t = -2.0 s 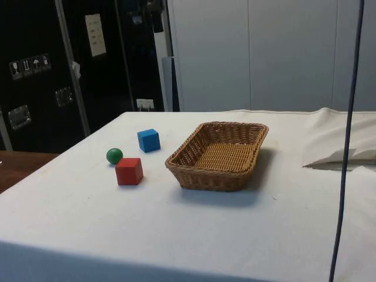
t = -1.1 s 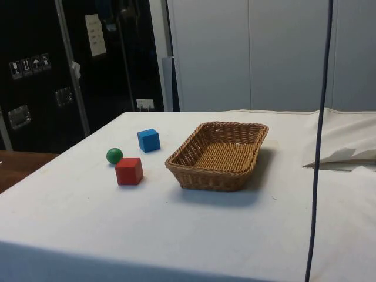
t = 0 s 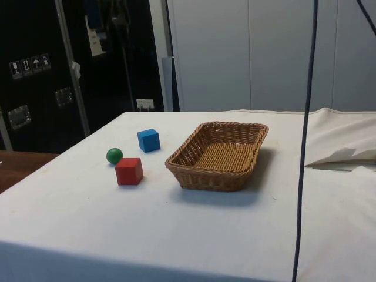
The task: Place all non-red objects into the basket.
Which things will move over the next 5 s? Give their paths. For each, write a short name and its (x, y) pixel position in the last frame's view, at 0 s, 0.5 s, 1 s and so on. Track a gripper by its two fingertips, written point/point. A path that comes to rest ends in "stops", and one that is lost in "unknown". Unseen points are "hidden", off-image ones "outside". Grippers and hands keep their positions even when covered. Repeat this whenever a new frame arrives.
black two-finger gripper: (105, 50)/(125, 43) (107, 55)/(127, 48) (113, 68)/(132, 60) (117, 80)/(137, 71) (120, 90)/(141, 80) (119, 99)/(142, 89) (121, 108)/(144, 98) (124, 114)/(149, 104) (129, 121)/(154, 110) (132, 129)/(157, 118) (131, 136)/(158, 126)

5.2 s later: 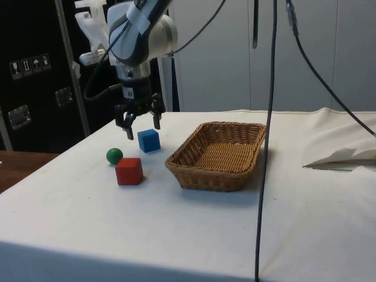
blue cube: (149, 140) (149, 140) (149, 140) (152, 139) (150, 133) (150, 117) (150, 102) (150, 86) (156, 77) (164, 73) (175, 71)
black two-finger gripper: (131, 139)/(157, 129) (134, 141)/(160, 130) (137, 143)/(163, 132) (143, 144)/(160, 133) (142, 138)/(159, 127) (141, 121)/(158, 112) (141, 105)/(157, 96) (142, 89)/(157, 81) (147, 80)/(162, 73) (156, 76)/(170, 69) (167, 74)/(182, 67)

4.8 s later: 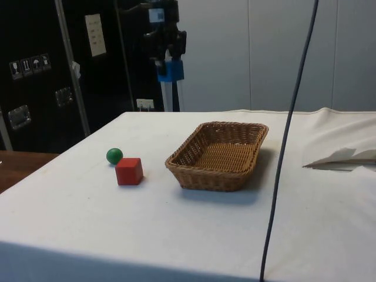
blue cube: (170, 71) (183, 70) (195, 72) (209, 82) (218, 94) (220, 110) (223, 126) (224, 139) (225, 146) (226, 150) (226, 150)
black two-finger gripper: (162, 75)/(177, 67) (175, 73)/(189, 66) (187, 76)/(201, 68) (202, 86)/(214, 78) (213, 97)/(224, 88) (215, 114)/(226, 104) (218, 131)/(227, 120) (219, 145)/(229, 132) (220, 152)/(231, 139) (218, 153)/(231, 139) (214, 143)/(229, 131)

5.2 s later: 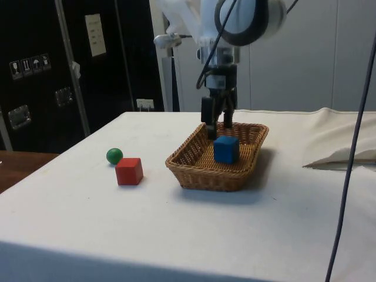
black two-finger gripper: (212, 139)/(228, 127) (203, 126)/(218, 116) (188, 120)/(203, 110) (171, 118)/(186, 109) (154, 119)/(169, 109) (139, 121)/(154, 112) (127, 127)/(144, 117) (119, 135)/(136, 125) (110, 144)/(128, 133) (105, 153)/(123, 142) (106, 156)/(123, 145)

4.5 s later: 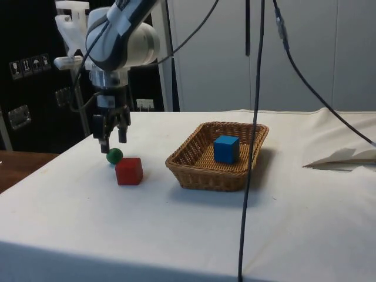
green ball: (115, 156) (115, 156) (115, 156) (115, 155) (115, 152) (115, 150) (115, 129) (120, 111) (127, 98) (133, 91) (140, 83)
black two-finger gripper: (105, 153)/(123, 142) (106, 156)/(123, 145) (106, 159)/(123, 148) (107, 160)/(122, 149) (107, 159)/(120, 149) (108, 159)/(117, 149) (108, 138)/(117, 129) (112, 119)/(122, 111) (118, 105)/(127, 98) (125, 98)/(133, 91) (132, 90)/(139, 84)

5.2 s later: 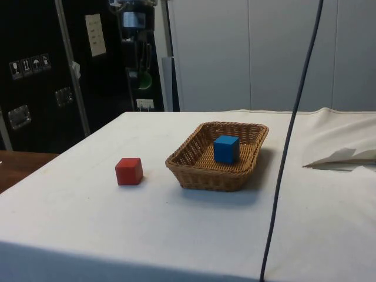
green ball: (143, 80) (157, 82) (171, 83) (184, 88) (194, 106) (204, 122) (205, 143) (207, 152) (210, 163) (207, 169) (204, 170)
black two-finger gripper: (135, 88)/(141, 81) (149, 90)/(155, 83) (164, 92)/(168, 84) (178, 97)/(181, 89) (188, 116)/(192, 106) (197, 132)/(201, 122) (198, 154)/(203, 143) (200, 163)/(204, 152) (199, 165)/(207, 152) (198, 161)/(207, 147) (196, 140)/(206, 130)

